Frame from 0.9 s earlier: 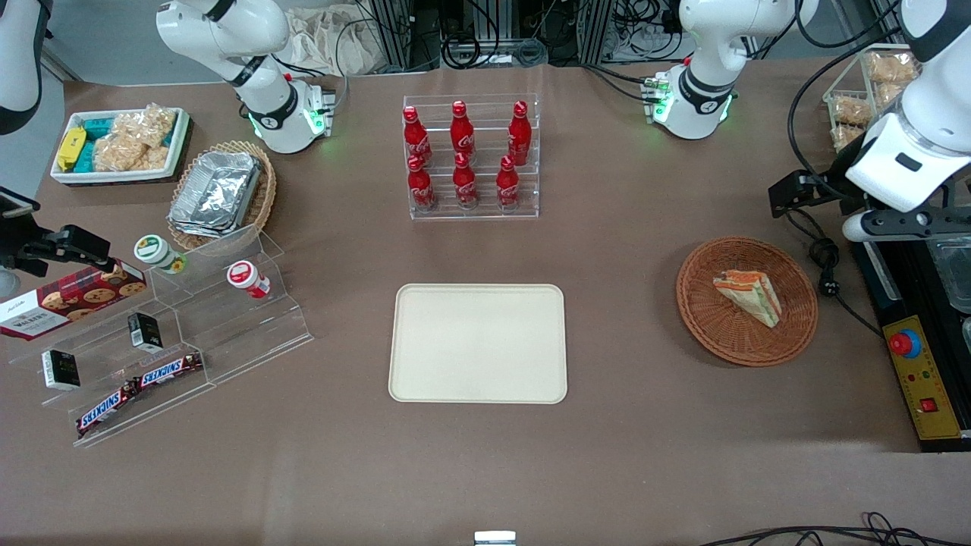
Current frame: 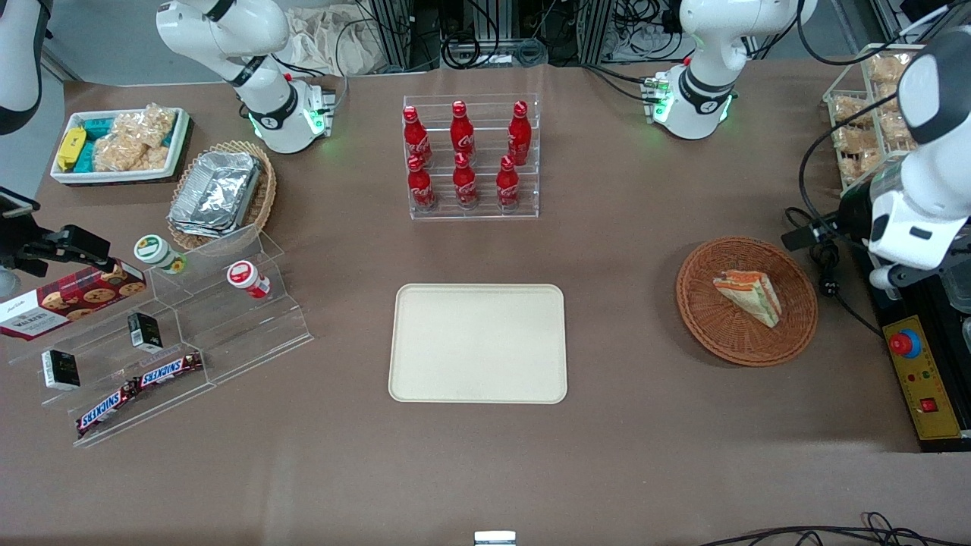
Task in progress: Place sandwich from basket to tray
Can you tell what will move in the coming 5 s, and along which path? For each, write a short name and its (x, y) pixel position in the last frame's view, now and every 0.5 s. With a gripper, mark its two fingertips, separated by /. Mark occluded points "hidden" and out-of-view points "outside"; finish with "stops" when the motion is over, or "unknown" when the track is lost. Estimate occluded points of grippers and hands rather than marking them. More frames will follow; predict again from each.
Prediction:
wrapped triangular sandwich: (750, 296) (750, 296) (750, 296) (752, 295) (760, 290) (695, 285) (603, 301) (560, 318) (542, 330) stops
gripper: (790, 251)/(838, 229) (749, 287)/(783, 262) (740, 302)/(766, 274) (735, 311)/(757, 285) (753, 302)/(764, 291) (700, 274)/(709, 271) (578, 281)/(587, 279) (539, 316)/(548, 317) (527, 324)/(554, 326) (554, 341)/(598, 333) (629, 294)/(681, 283)

